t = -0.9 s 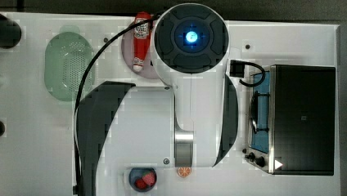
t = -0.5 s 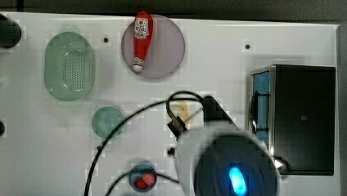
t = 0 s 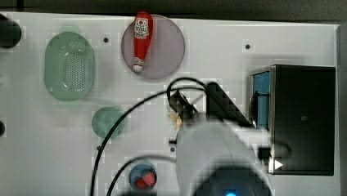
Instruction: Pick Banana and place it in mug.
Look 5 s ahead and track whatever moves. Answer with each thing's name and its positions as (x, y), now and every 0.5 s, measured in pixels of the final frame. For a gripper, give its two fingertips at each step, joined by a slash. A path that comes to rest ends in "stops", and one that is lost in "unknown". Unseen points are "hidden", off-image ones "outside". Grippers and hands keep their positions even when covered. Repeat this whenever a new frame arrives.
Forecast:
peeled yellow toy banana: (179, 114) hidden hidden (179, 111) (180, 108) (181, 106) hidden (182, 104) stops
robot gripper: (201, 144)/(201, 180) (185, 102)/(185, 127) (180, 101)/(180, 121) (175, 109)/(175, 119) (177, 105)/(177, 119) (179, 101)/(179, 119) (188, 96)/(188, 120) (158, 103)/(160, 133) (105, 114)/(108, 141) (83, 115)/(86, 137) (98, 111)/(101, 130)

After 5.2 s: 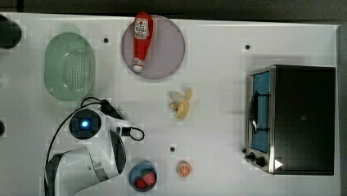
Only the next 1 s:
robot gripper: (104, 110)/(107, 129) (102, 108)/(105, 131) (145, 91)/(143, 125)

